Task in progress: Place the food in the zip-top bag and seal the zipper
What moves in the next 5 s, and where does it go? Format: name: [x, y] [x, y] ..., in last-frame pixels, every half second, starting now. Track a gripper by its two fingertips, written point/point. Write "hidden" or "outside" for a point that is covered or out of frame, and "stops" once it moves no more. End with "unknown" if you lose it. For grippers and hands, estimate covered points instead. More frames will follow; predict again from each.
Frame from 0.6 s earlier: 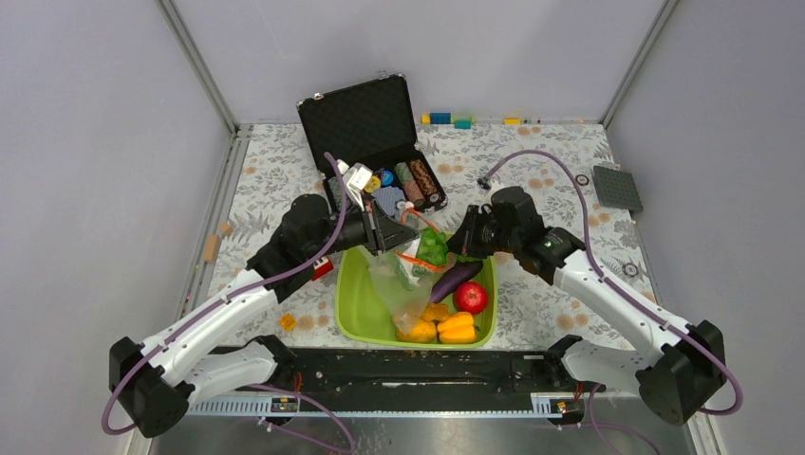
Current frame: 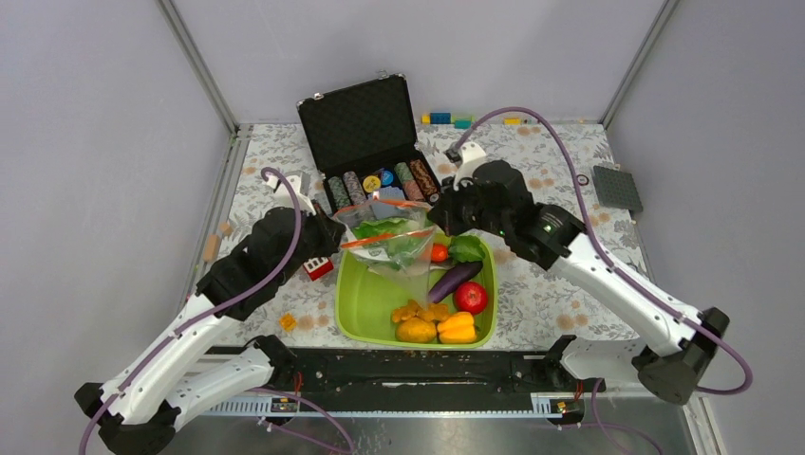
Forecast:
clear zip-top bag with orange zipper: [391, 248] [381, 252] [371, 257] [361, 261] [352, 266] [342, 271] [332, 275] [323, 279] stops
green lettuce leaf: [387, 240] [377, 247] [367, 254] [357, 262] [346, 269] [336, 276] [326, 283] [317, 289] stops
lumpy orange food piece: [420, 313] [419, 311] [418, 310] [417, 308] [416, 306] [415, 305] [414, 303] [412, 302] [411, 302] [411, 300] [405, 297]
red and white window block: [318, 265] [317, 262] [315, 258] [313, 255] [312, 251] [310, 248] [308, 244] stops
left gripper: [345, 227]/[343, 233] [342, 230]/[341, 235] [339, 233]/[338, 238] [336, 236]/[335, 241] [334, 239]/[332, 244] [331, 242]/[330, 247] [328, 245]/[327, 250] stops
right gripper: [428, 214]/[430, 217] [423, 227]/[429, 230] [418, 240]/[429, 243] [413, 254]/[428, 256] [409, 267]/[427, 269] [404, 281]/[426, 282] [399, 294]/[426, 295] [395, 305]/[426, 308] [396, 300]/[432, 316] [401, 296]/[434, 317] [402, 291]/[431, 316]

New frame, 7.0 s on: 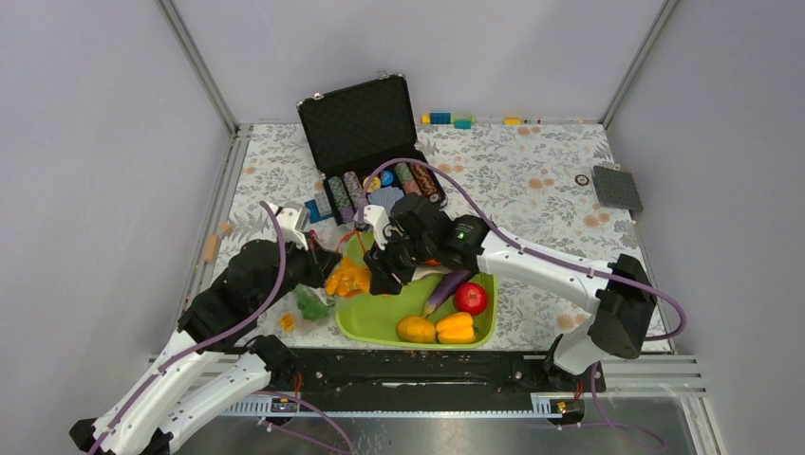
clear zip-top bag with orange zipper: [324, 282] [326, 282] [329, 282] [328, 279] [327, 277] [327, 277] [328, 275] [341, 258] [340, 260] stops
green lettuce leaf: [317, 295] [318, 297] [322, 297] [321, 296] [320, 294] [320, 294] [320, 293] [334, 267] [332, 272] [332, 276] [332, 280]
lumpy orange food piece: [348, 279] [357, 279] [358, 261] [352, 263] [345, 265] [345, 266] [345, 265] [354, 244] [349, 248] [345, 251] [341, 254]
grey toy fish: [410, 271] [410, 271] [410, 271] [410, 271] [410, 271] [410, 271] [410, 271] [423, 271] stops
lime green tray: [416, 288] [416, 288] [416, 288] [416, 288] [416, 288] [416, 288] [416, 288] [432, 290] stops
purple eggplant: [449, 288] [449, 288] [450, 287] [450, 287] [450, 287] [450, 287] [450, 287] [466, 291] stops
red tomato: [470, 298] [470, 298] [470, 298] [470, 298] [470, 298] [470, 298] [470, 298] [486, 304] stops
left gripper: [341, 255]/[340, 260] [344, 256]/[343, 261] [352, 260]/[351, 264] [344, 255]/[343, 259] [334, 249]/[333, 254] [333, 249]/[332, 254] [327, 249]/[326, 254] [316, 252]/[315, 257] [309, 257]/[308, 262] stops
right gripper: [366, 259]/[374, 293] [375, 254]/[381, 294] [361, 232]/[359, 276] [359, 227]/[352, 270] [370, 224]/[356, 268] [343, 226]/[352, 268] [346, 224]/[359, 259] [358, 218]/[373, 244] [367, 227]/[388, 255] [377, 252]/[404, 275] [387, 276]/[421, 294]

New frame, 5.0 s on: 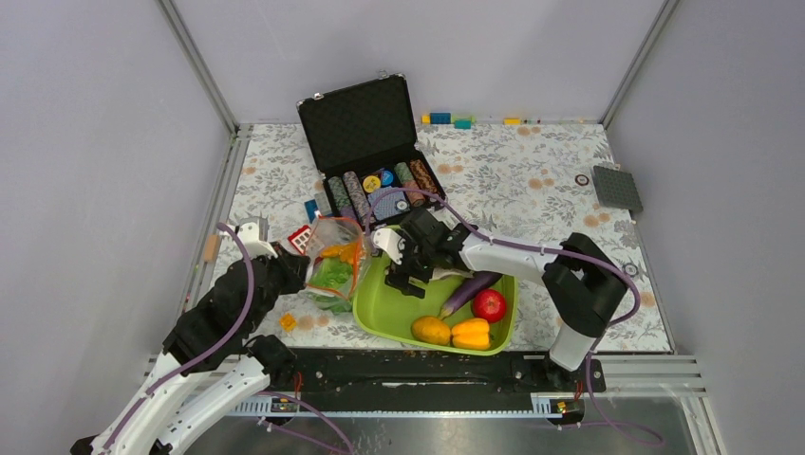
grey toy fish: [426, 271] [426, 271] [426, 269] [406, 245] [336, 212] [328, 232] [334, 242] [338, 247] [341, 251] [343, 255] [339, 259]
left gripper: [309, 258]/[308, 263] [312, 256]/[310, 262] [313, 256]/[312, 261] [318, 257]/[317, 261] [322, 258]/[321, 261] stops
right gripper: [387, 278]/[423, 295] [385, 275]/[423, 291] [394, 270]/[430, 287] [393, 249]/[415, 269] [344, 202]/[328, 230] [335, 221]/[319, 246] [343, 234]/[324, 252] [343, 235]/[334, 253] [339, 234]/[345, 253] [335, 233]/[355, 254] [333, 235]/[352, 255]

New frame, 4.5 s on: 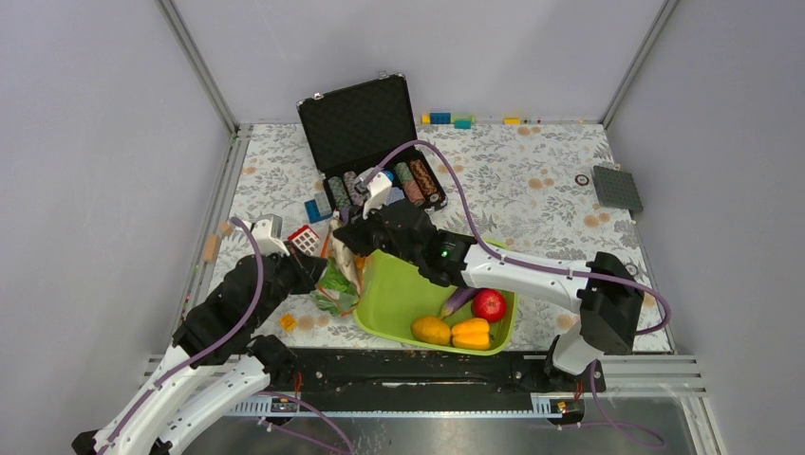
clear zip-top bag with orange zipper: [338, 268] [337, 269] [335, 276] [338, 275] [343, 273] [343, 272] [341, 270] [338, 266] [322, 248] [306, 279] [324, 273]
green lettuce leaf: [335, 287] [331, 290] [329, 294] [330, 287] [334, 286] [335, 288] [334, 288] [331, 286] [341, 265] [294, 310] [318, 305]
lumpy orange food piece: [346, 261] [345, 264] [340, 272] [344, 268] [348, 265] [348, 263] [346, 258] [341, 256] [323, 250] [301, 276] [323, 273]
grey toy fish: [343, 255] [339, 258] [340, 282] [349, 279] [355, 278] [352, 269] [350, 267] [344, 265] [316, 255] [306, 266] [326, 263]
left gripper: [327, 260]/[326, 264] [327, 260]/[326, 264] [326, 261]/[325, 265] [326, 261]/[324, 265] [328, 261]/[327, 265] [328, 259]/[327, 263] [328, 256]/[327, 261] [316, 253]/[314, 258] [289, 255]/[288, 260] [278, 258]/[277, 263] [301, 250]/[299, 256]
right gripper: [335, 233]/[355, 254] [334, 235]/[353, 255] [330, 256]/[353, 276] [333, 249]/[351, 276] [327, 246]/[351, 274] [331, 242]/[354, 277] [350, 237]/[370, 276] [361, 239]/[376, 270] [322, 228]/[330, 234] [339, 256]/[352, 257] [351, 254]/[372, 258]

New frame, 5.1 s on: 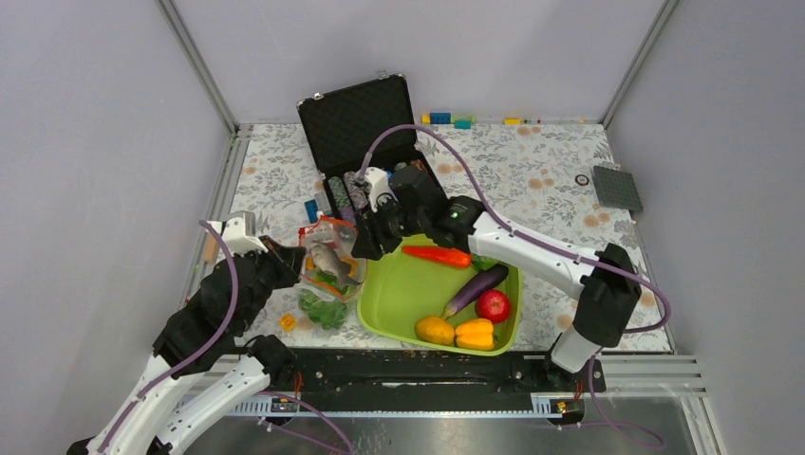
yellow-orange mango: [435, 331] [435, 331] [437, 331] [439, 331] [422, 304] [401, 270] [372, 251] [351, 259] [356, 266] stops
left gripper: [306, 249]/[304, 254] [311, 246]/[309, 251] [315, 247]/[314, 252] [320, 247]/[318, 252] stops
right gripper: [353, 254]/[376, 258] [394, 256]/[414, 268] [407, 289]/[433, 286] [420, 323]/[453, 305] [407, 305]/[440, 297] [387, 272]/[418, 281] [357, 253]/[388, 270] [331, 256]/[364, 270] [360, 248]/[389, 270] [406, 236]/[432, 270] [411, 264]/[445, 283]

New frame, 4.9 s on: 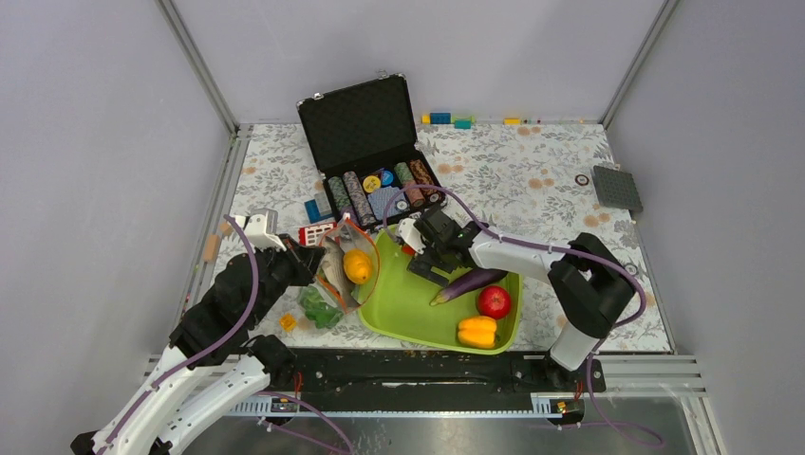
carrot with green leaves: [445, 258] [444, 262] [440, 242] [407, 217] [341, 229] [340, 250] [345, 255] [345, 250] [349, 252] [353, 253] [357, 251]
right gripper: [410, 265]/[445, 284] [415, 258]/[447, 274] [427, 239]/[455, 265] [417, 212]/[400, 227] [350, 223]/[331, 241] [350, 245]/[331, 261] [355, 251]/[336, 267] [351, 247]/[335, 266] [345, 238]/[342, 263] [339, 229]/[348, 259] [342, 224]/[356, 251]

